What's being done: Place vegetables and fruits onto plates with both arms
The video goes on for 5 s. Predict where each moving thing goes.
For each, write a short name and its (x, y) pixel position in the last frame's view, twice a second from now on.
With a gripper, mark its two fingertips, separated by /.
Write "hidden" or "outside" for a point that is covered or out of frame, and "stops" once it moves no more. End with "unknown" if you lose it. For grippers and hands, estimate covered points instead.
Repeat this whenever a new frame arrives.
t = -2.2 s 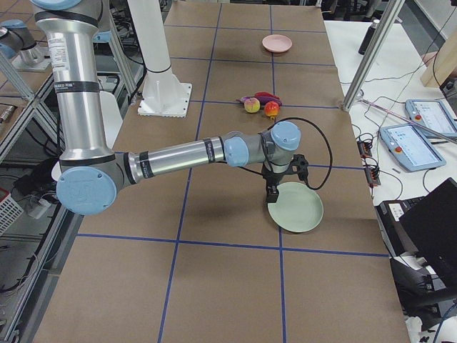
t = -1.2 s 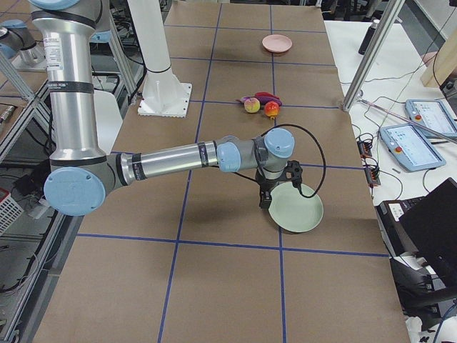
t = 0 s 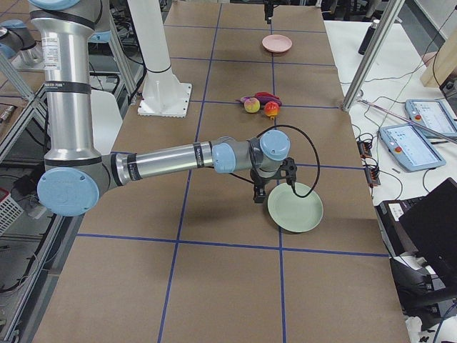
robot's left gripper: (266, 23)/(268, 26) (264, 53)/(267, 57) (264, 80)/(263, 87) (266, 86)/(265, 91) (268, 86)/(268, 91) (269, 89)/(270, 93) (270, 90)/(270, 94) (270, 91)/(271, 95) (269, 93)/(270, 96) (268, 95)/(268, 97) (266, 96)/(266, 97)

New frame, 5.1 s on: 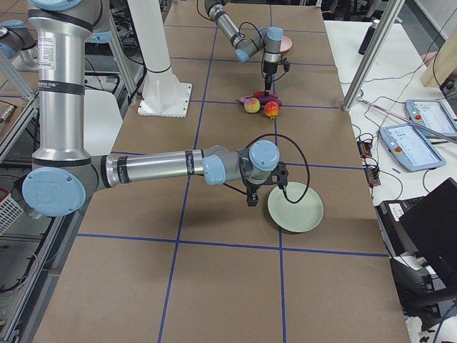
red chili pepper: (265, 94) (273, 73) (282, 51) (283, 42) (279, 41) stops
robot's left gripper: (267, 94)/(267, 96) (278, 73)/(279, 74) (284, 47)/(286, 48) (283, 39)/(284, 40) (279, 34)/(282, 39) (282, 34)/(287, 38) (279, 50)/(285, 53) (271, 72)/(277, 75) (270, 75)/(276, 79) (270, 75)/(277, 79) (263, 84)/(269, 88)
robot's right gripper: (248, 177)/(249, 200) (249, 176)/(250, 198) (257, 165)/(258, 187) (263, 144)/(263, 165) (260, 129)/(260, 149) (261, 113)/(260, 130) (264, 98)/(261, 113) (275, 96)/(270, 111) (275, 98)/(268, 111) (272, 102)/(265, 114) (277, 104)/(271, 115)

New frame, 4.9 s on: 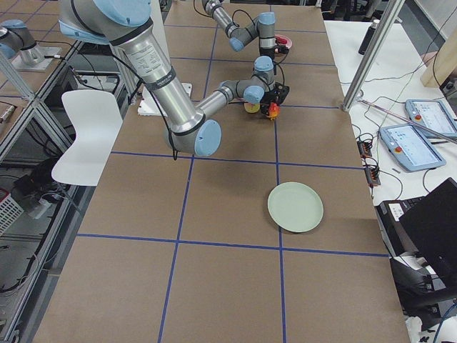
purple eggplant: hidden hidden (261, 100) (262, 101) (264, 102) (269, 92) (276, 75) (283, 57) (281, 51) (279, 45) (276, 40)
red pomegranate: (271, 109) (288, 120) (305, 135) (310, 149) (309, 163) (304, 178) (295, 193) (286, 208) (285, 210) stops
robot's left gripper: (265, 81)/(272, 84) (260, 92)/(266, 97) (263, 98)/(267, 104) (263, 100)/(266, 105) (262, 102)/(264, 107) (270, 97)/(272, 100) (282, 80)/(284, 83) (282, 58)/(285, 61) (276, 42)/(277, 45) (275, 39)/(276, 43) (279, 35)/(281, 43)
robot's right gripper: (274, 104)/(268, 115) (294, 109)/(288, 120) (310, 128)/(304, 141) (314, 141)/(308, 155) (312, 154)/(307, 168) (303, 175)/(299, 190) (291, 193)/(288, 208) (290, 190)/(286, 208) (292, 159)/(291, 178) (285, 129)/(281, 146) (271, 108)/(265, 124)

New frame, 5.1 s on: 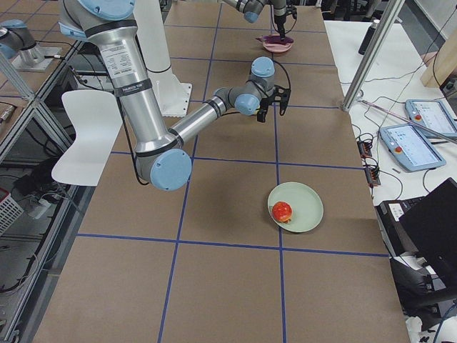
yellow-pink peach: hidden (253, 107) (253, 107) (253, 107) (254, 107) (259, 109) (274, 118) (289, 126) (298, 139) (289, 166) (280, 193)
robot's right gripper: (270, 106)/(264, 122) (257, 96)/(249, 110) (254, 94)/(245, 107) (255, 96)/(246, 108) (257, 97)/(248, 109) (257, 100)/(249, 111) (259, 100)/(251, 110) (280, 103)/(272, 114) (305, 135)/(299, 147) (305, 167)/(300, 180) (303, 180)/(297, 196)

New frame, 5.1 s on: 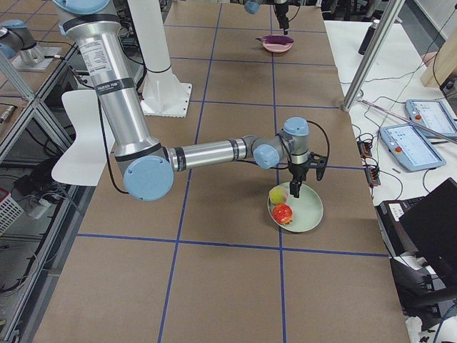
red pomegranate: (282, 214) (288, 217) stops
robot's left gripper: (281, 30)/(285, 36) (279, 30)/(282, 35) (276, 22)/(275, 29) (276, 10)/(274, 16) outside/(267, 4) outside/(263, 0) outside outside/(259, 0) outside/(256, 1) stops
robot's right gripper: (303, 181)/(297, 197) (308, 181)/(303, 200) (310, 183)/(308, 205) (301, 193)/(303, 217) (280, 198)/(283, 222) (275, 199)/(277, 223) (274, 195)/(276, 219) (274, 182)/(276, 205) stops

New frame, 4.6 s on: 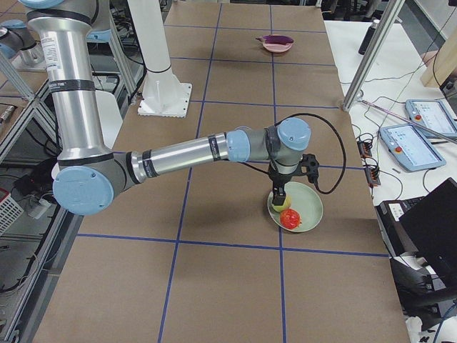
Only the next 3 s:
robot's right gripper: (273, 179)/(275, 202) (273, 179)/(275, 201) (272, 181)/(274, 204) (269, 185)/(270, 208) (265, 186)/(266, 209) (264, 185)/(264, 208) (262, 186)/(262, 209)

